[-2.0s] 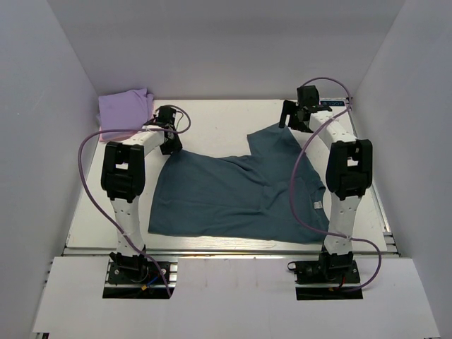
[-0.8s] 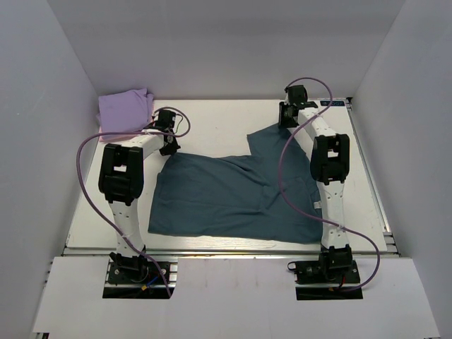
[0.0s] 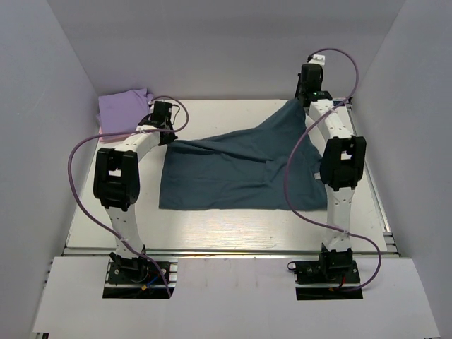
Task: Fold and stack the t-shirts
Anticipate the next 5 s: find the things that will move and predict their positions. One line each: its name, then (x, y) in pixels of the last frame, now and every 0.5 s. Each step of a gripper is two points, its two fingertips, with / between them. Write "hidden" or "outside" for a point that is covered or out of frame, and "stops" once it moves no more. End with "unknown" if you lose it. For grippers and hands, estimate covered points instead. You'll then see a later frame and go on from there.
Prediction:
dark teal t-shirt: (249, 168) (249, 159) (251, 159) (247, 169) (246, 169) (246, 169) (243, 171) (242, 172) (242, 172) (242, 175) (241, 184)
robot's left gripper: (167, 141)/(167, 141) (168, 132)/(168, 132) (167, 143)/(167, 143) (167, 158)/(167, 158) (164, 146)/(164, 146) (165, 137)/(165, 137) (162, 158)/(162, 158) (145, 154)/(164, 145) (171, 146)/(189, 139) (177, 175)/(195, 168) (191, 239)/(208, 235)
robot's right gripper: (305, 92)/(305, 92) (308, 89)/(308, 89) (314, 86)/(314, 86) (321, 130)/(321, 130) (321, 144)/(321, 144) (320, 143)/(320, 143) (308, 178)/(313, 179) (295, 173)/(315, 179) (278, 154)/(295, 158) (267, 161)/(283, 167) (252, 134)/(268, 138)

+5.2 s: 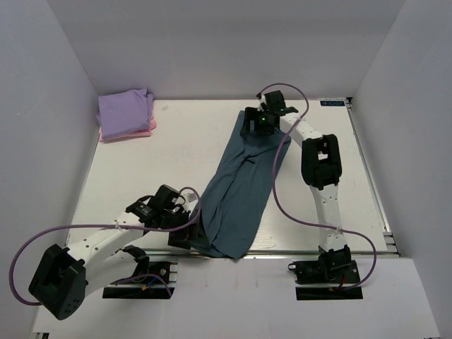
dark teal t-shirt: (241, 187) (235, 189) (235, 189) (235, 189) (235, 189) (235, 189) (239, 190) (238, 188) (233, 178) (229, 171) (228, 172)
robot's left gripper: (192, 247)/(209, 244) (189, 198)/(212, 198) (170, 175)/(193, 171) (166, 182)/(188, 176) (168, 186)/(191, 180) (171, 186)/(193, 181) (173, 186)/(195, 181) (176, 187)/(198, 183) (193, 189)/(213, 186) (214, 196)/(232, 197) (196, 185)/(218, 185)
robot's right gripper: (241, 134)/(257, 135) (240, 132)/(259, 130) (237, 142)/(250, 140) (247, 143)/(249, 143) (258, 153)/(258, 153) (266, 167)/(266, 167) (260, 152)/(280, 158) (254, 161)/(274, 164) (239, 144)/(258, 145) (225, 139)/(243, 137) (236, 145)/(254, 142)

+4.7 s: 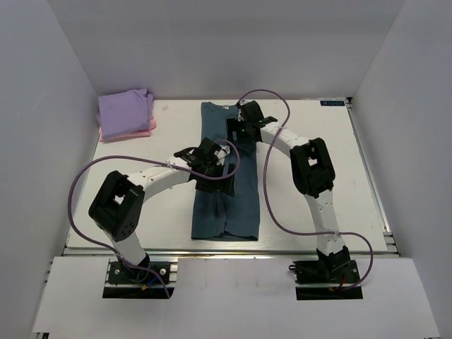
robot's left gripper: (213, 192)/(233, 194) (171, 189)/(195, 185) (162, 207)/(186, 202) (163, 208)/(186, 203) (169, 205)/(192, 200) (194, 158)/(216, 155) (213, 137)/(232, 137) (211, 127)/(229, 125) (211, 124)/(228, 122) (205, 121)/(223, 119) (188, 128)/(209, 127)
robot's right gripper: (228, 143)/(245, 141) (233, 167)/(250, 161) (216, 197)/(226, 191) (216, 192)/(216, 192) (230, 194)/(230, 194) (235, 199)/(235, 199) (232, 198)/(232, 198) (230, 199)/(230, 199) (228, 196)/(242, 195) (233, 200)/(253, 197) (248, 218)/(268, 217)

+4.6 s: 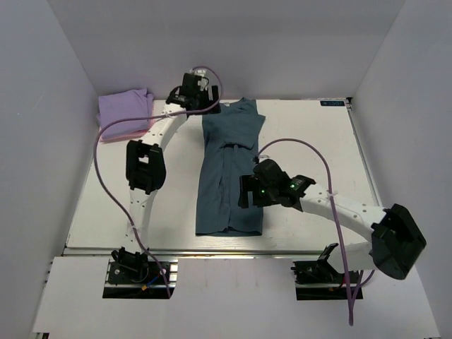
dark teal t-shirt: (230, 168) (230, 168) (230, 168) (230, 168) (230, 168) (232, 170) (233, 163) (232, 150) (232, 147) stops
robot's left gripper: (201, 112)/(220, 110) (187, 163)/(207, 160) (180, 221)/(200, 218) (186, 234)/(203, 232) (201, 232)/(205, 232) (204, 235)/(204, 235) (218, 212)/(218, 212) (216, 169)/(216, 169) (215, 148)/(215, 148) (213, 142)/(213, 142) (201, 135)/(219, 130)
robot's right gripper: (239, 203)/(259, 201) (246, 220)/(266, 219) (247, 226)/(262, 226) (246, 224)/(257, 226) (246, 227)/(255, 228) (253, 233)/(253, 233) (252, 219)/(252, 219) (252, 176)/(252, 176) (252, 157)/(252, 157) (251, 151)/(251, 151) (242, 137)/(257, 140)

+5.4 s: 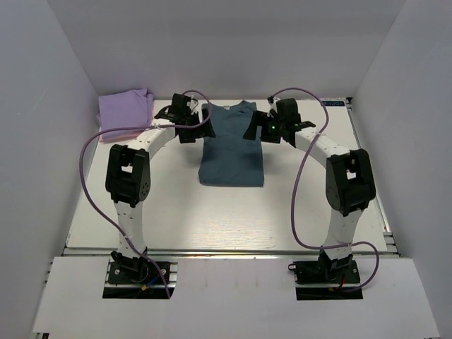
dark teal t-shirt: (232, 145) (232, 148) (237, 167) (240, 177) stops
robot's left gripper: (196, 141)/(215, 136) (210, 162)/(228, 159) (203, 189)/(221, 187) (195, 203)/(214, 204) (190, 192)/(211, 192) (189, 196)/(210, 196) (188, 197)/(209, 197) (188, 194)/(209, 194) (188, 196)/(209, 196) (188, 198)/(209, 197) (192, 201)/(212, 200)
robot's right gripper: (244, 137)/(260, 139) (238, 162)/(252, 164) (242, 189)/(256, 192) (250, 203)/(267, 204) (264, 153)/(284, 158) (273, 150)/(290, 153) (275, 150)/(275, 150) (272, 151)/(272, 151) (255, 155)/(255, 155) (240, 155)/(253, 158) (245, 141)/(262, 142)

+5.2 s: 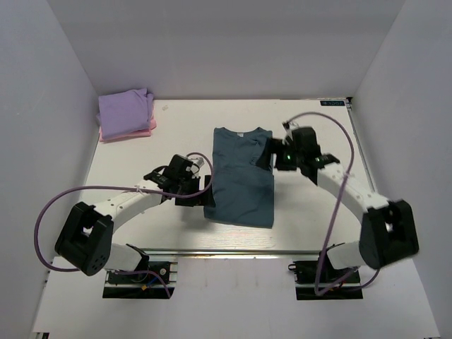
dark teal t-shirt: (242, 178) (242, 178) (242, 178) (241, 178) (239, 172) (240, 163) (235, 160) (236, 153) stops
robot's left gripper: (195, 205)/(214, 205) (203, 214)/(216, 215) (209, 220)/(211, 220) (212, 220)/(212, 220) (214, 196)/(214, 196) (209, 156)/(209, 156) (205, 144)/(205, 144) (211, 128)/(211, 128) (210, 131)/(227, 127) (213, 113)/(231, 111) (222, 140)/(238, 138)
robot's right gripper: (256, 163)/(274, 164) (268, 217)/(287, 220) (267, 222)/(273, 223) (268, 221)/(268, 221) (269, 190)/(269, 190) (273, 155)/(273, 155) (268, 146)/(268, 146) (270, 135)/(270, 135) (261, 123)/(275, 129) (257, 120)/(271, 125) (248, 144)/(259, 151)

